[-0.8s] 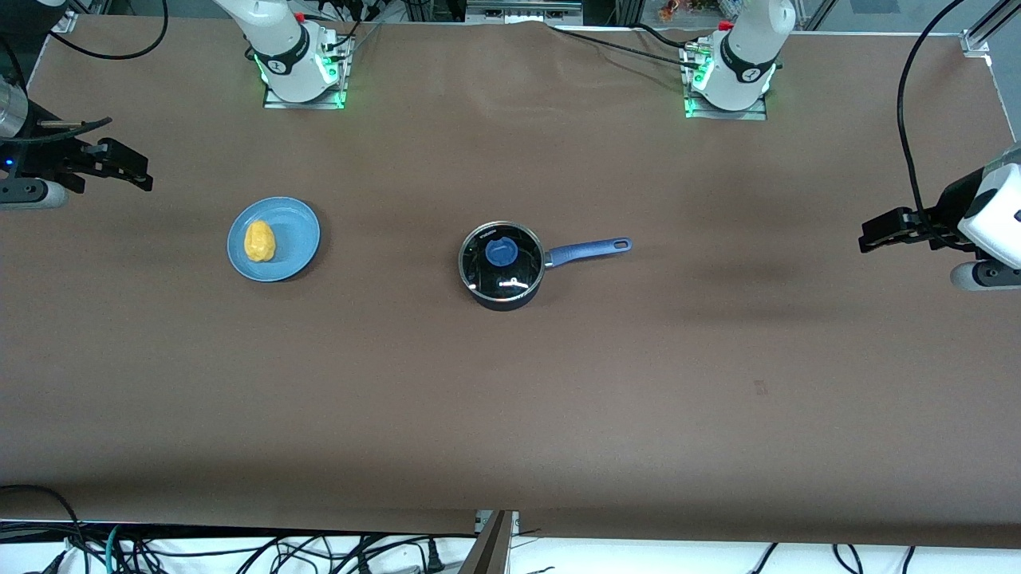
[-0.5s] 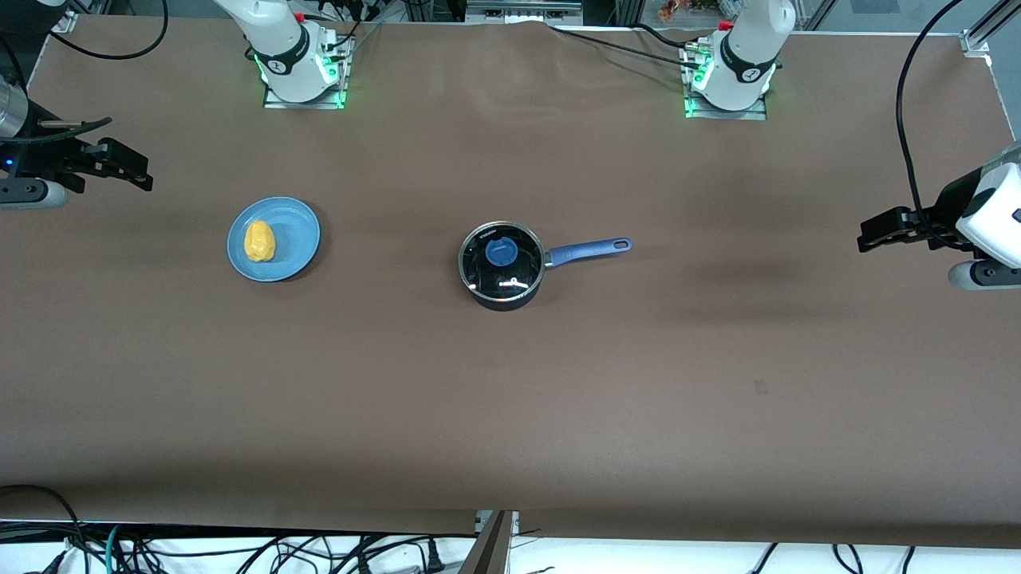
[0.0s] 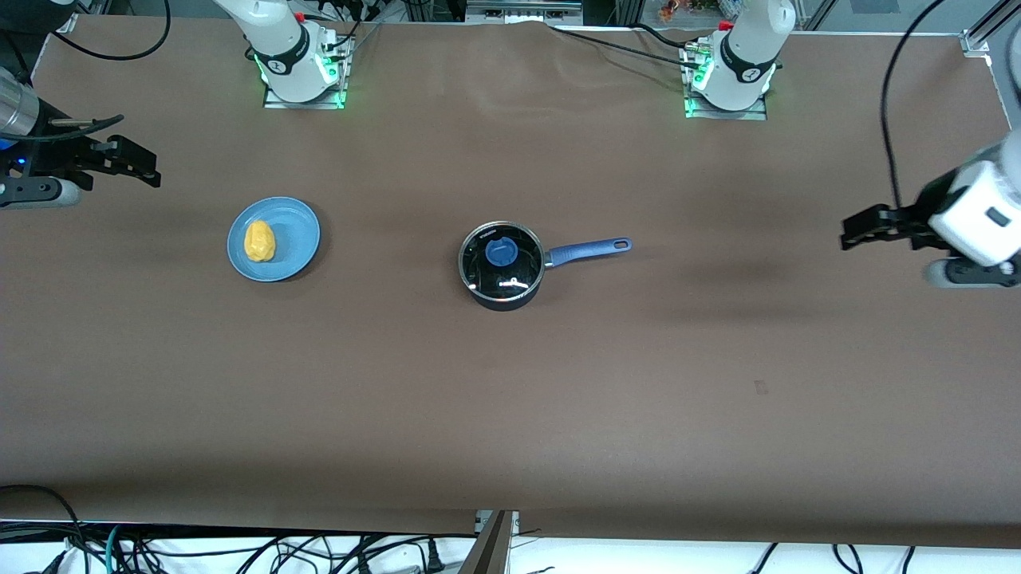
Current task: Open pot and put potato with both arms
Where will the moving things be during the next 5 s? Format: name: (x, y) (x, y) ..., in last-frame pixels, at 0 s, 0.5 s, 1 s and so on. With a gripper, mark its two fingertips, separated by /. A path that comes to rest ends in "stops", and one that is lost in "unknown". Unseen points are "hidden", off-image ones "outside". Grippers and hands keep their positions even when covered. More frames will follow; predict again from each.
glass lid with blue knob: (501, 260) (501, 260) (501, 260) (501, 260) (501, 260) (500, 260) (506, 263) (577, 295) (688, 314) (816, 328) (838, 332)
robot's left gripper: (843, 243)/(908, 242) (674, 258)/(730, 252) (533, 265)/(581, 251) (484, 251)/(529, 241) (475, 251)/(519, 242) (478, 251)/(516, 243) (482, 252)/(512, 246) (531, 271)/(565, 266) (740, 312)/(775, 319) (831, 316)/(864, 326) (840, 319)/(868, 329)
robot's right gripper: (94, 184)/(156, 182) (98, 178)/(159, 175) (98, 178)/(159, 175) (98, 178)/(159, 175) (98, 178)/(159, 175) (99, 178)/(160, 175) (106, 178)/(166, 175) (150, 192)/(203, 188) (196, 222)/(243, 217) (231, 240)/(273, 234) (240, 247)/(266, 243)

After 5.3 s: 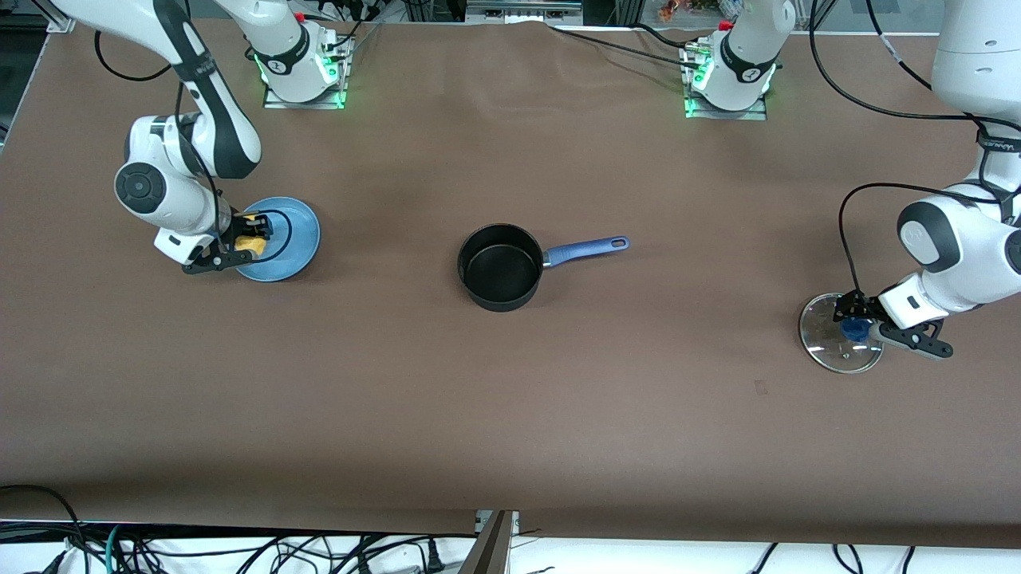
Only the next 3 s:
yellow potato: (249, 236) (293, 225) (446, 254) (487, 265) (501, 266) stops
robot's left gripper: (838, 319)/(874, 332) (830, 298)/(879, 307) (838, 239)/(898, 242) (840, 230)/(900, 232) stops
robot's right gripper: (237, 241)/(264, 236) (282, 230)/(312, 225) (432, 258)/(461, 254) (492, 268)/(519, 266) (482, 270)/(514, 268) (455, 278)/(501, 276) (307, 272)/(363, 279)

